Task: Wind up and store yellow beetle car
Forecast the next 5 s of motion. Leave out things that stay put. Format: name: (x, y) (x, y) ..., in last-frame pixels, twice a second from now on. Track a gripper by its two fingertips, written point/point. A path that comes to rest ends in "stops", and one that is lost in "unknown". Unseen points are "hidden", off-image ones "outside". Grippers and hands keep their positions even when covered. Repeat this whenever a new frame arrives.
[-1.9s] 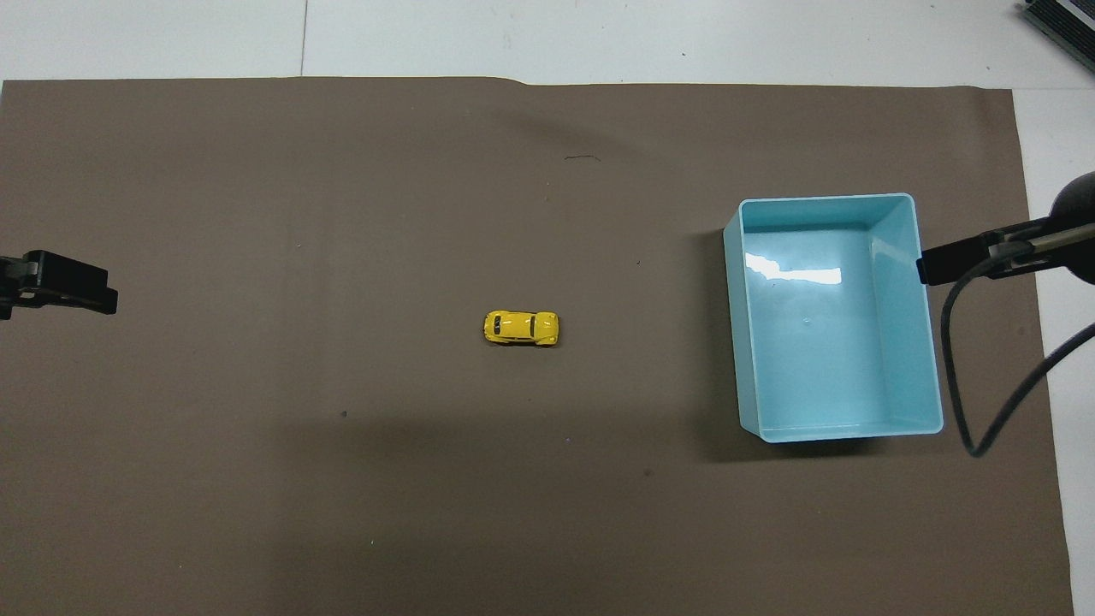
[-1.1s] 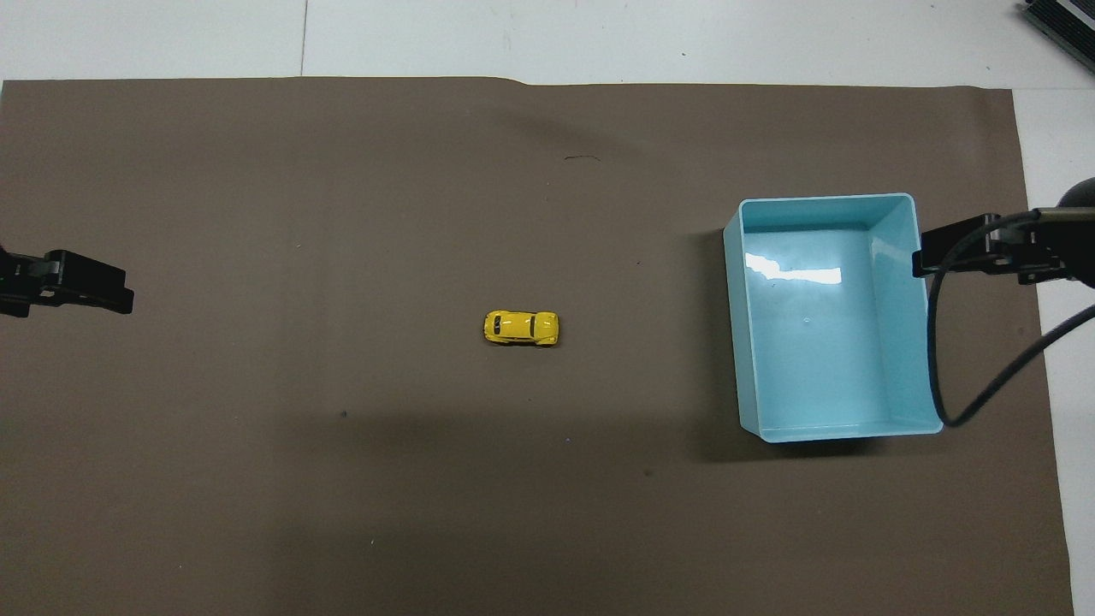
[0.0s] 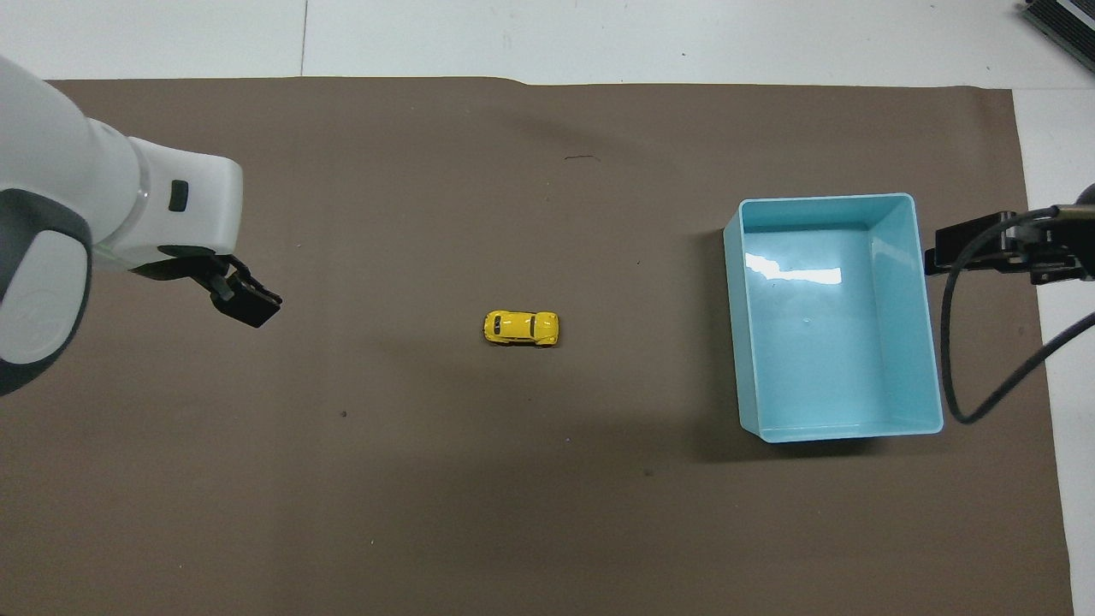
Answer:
yellow beetle toy car: (520, 327) (520, 327) (520, 327) (520, 327) hidden hidden hidden hidden hidden (477, 327) (450, 325)
robot's left gripper: (266, 302)/(209, 242) (360, 301)/(330, 235) (466, 306)/(451, 243) (520, 346)/(511, 285) (530, 362)/(525, 303) (527, 363)/(520, 308) (524, 352)/(520, 321) (522, 350)/(519, 322) (513, 351)/(510, 323) (471, 351)/(470, 322) (446, 348)/(446, 320)

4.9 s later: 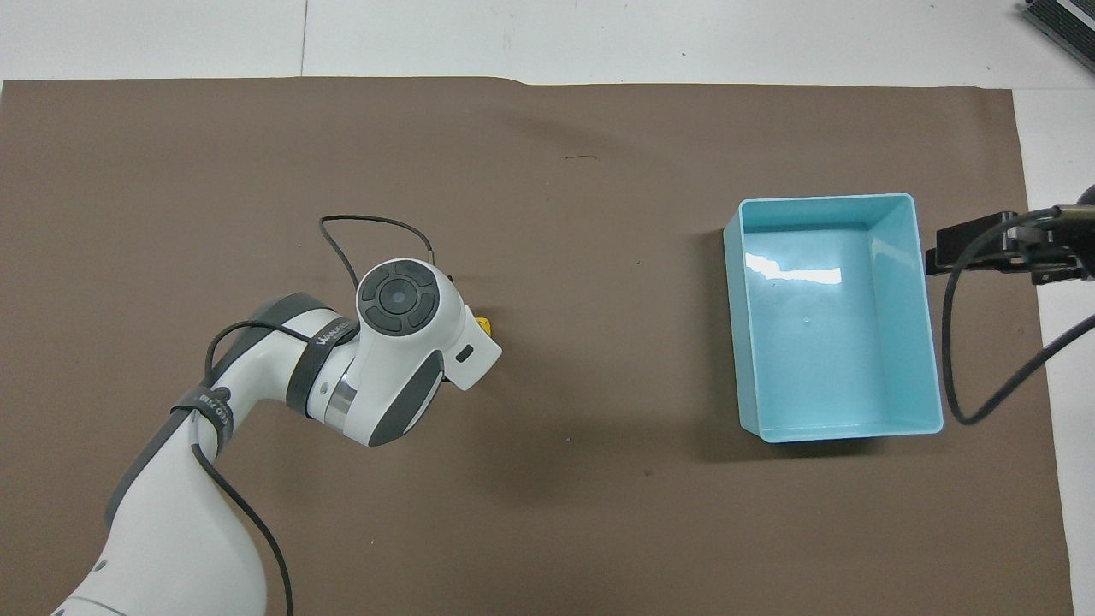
yellow beetle toy car: (455, 325) (427, 323) (407, 321) (461, 327) (571, 337) (664, 348) (694, 349) stops
robot's left gripper: (450, 349)/(450, 321) (421, 344)/(422, 316) (396, 339)/(398, 311) (382, 337)/(385, 274) (295, 300)/(263, 239) (185, 264)/(108, 244) (120, 257)/(23, 254) (110, 268)/(12, 266) stops
robot's right gripper: (1036, 272)/(935, 263) (1036, 272)/(935, 263) (1036, 272)/(935, 263) (1036, 272)/(935, 263) (1036, 272)/(935, 263) (1073, 278)/(972, 264) (1058, 275)/(957, 269) (1027, 278)/(952, 334) (957, 300)/(934, 392) (834, 294)/(838, 376) (763, 293)/(771, 364)

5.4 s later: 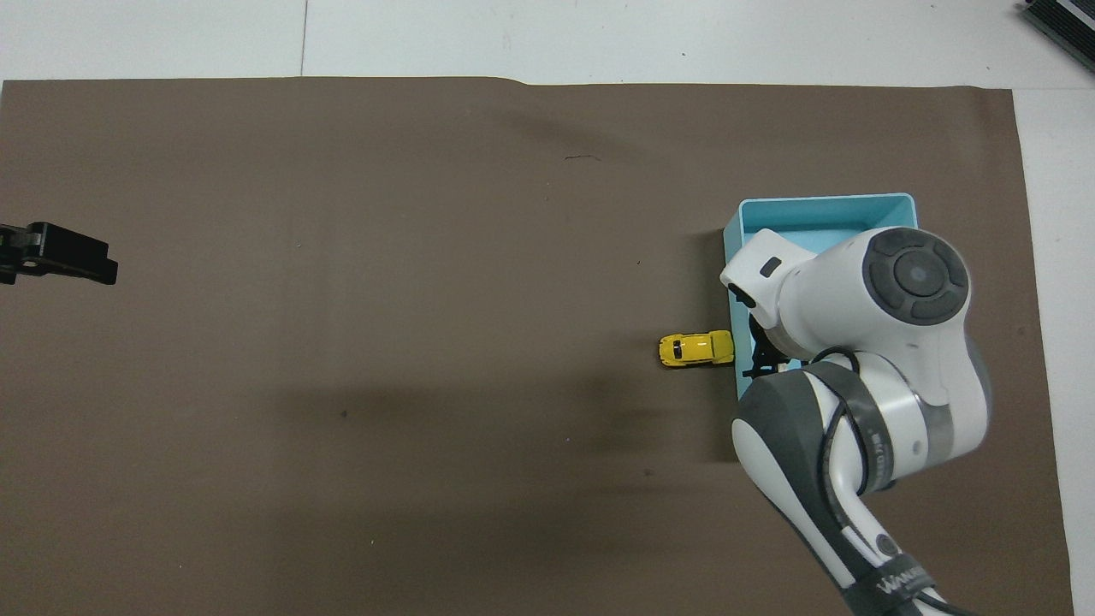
yellow beetle toy car: (696, 349) (696, 349) (696, 349) (683, 340) (664, 326) (726, 312) (797, 298) (829, 306) (833, 326) (820, 335) (814, 334)
robot's right gripper: (747, 302)/(754, 370) (709, 316)/(714, 379) (691, 326)/(697, 372) (691, 328)/(695, 356) (663, 312)/(665, 341) (717, 294)/(718, 327) (808, 283)/(812, 316) (849, 307)/(855, 338) (824, 319)/(829, 348) (817, 321)/(822, 349) (819, 300)/(829, 359)

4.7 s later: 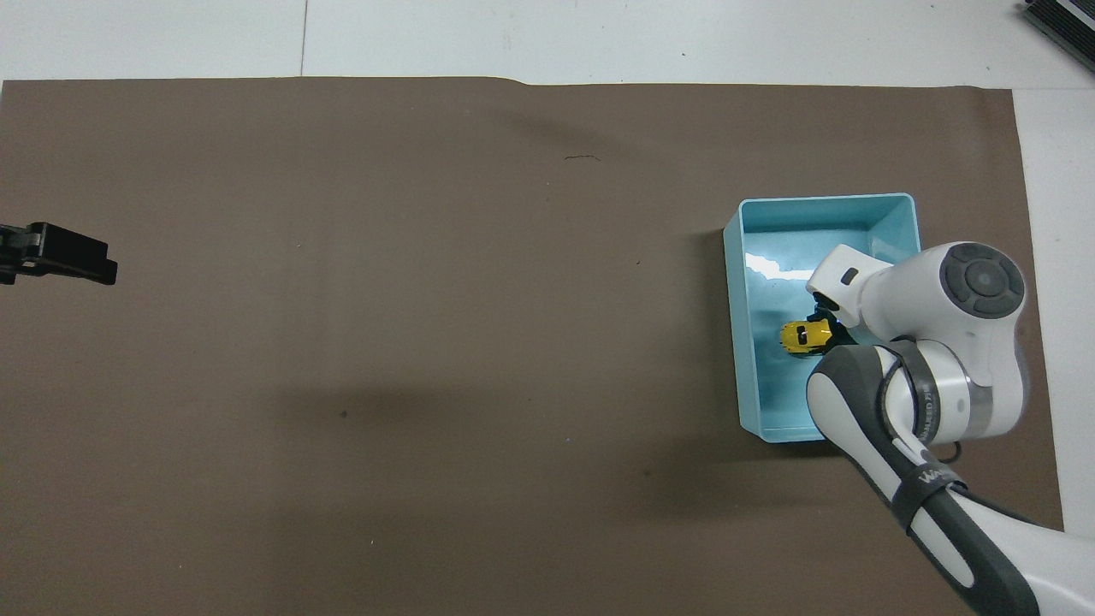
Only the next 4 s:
robot's right gripper: (816, 318)/(823, 353) (826, 291)/(833, 353) (850, 262)/(838, 330) (886, 249)/(833, 301) (918, 236)/(839, 257) (968, 238)/(883, 242) (1028, 251)/(935, 254) (1034, 266)/(938, 272) (1074, 270)/(968, 279)

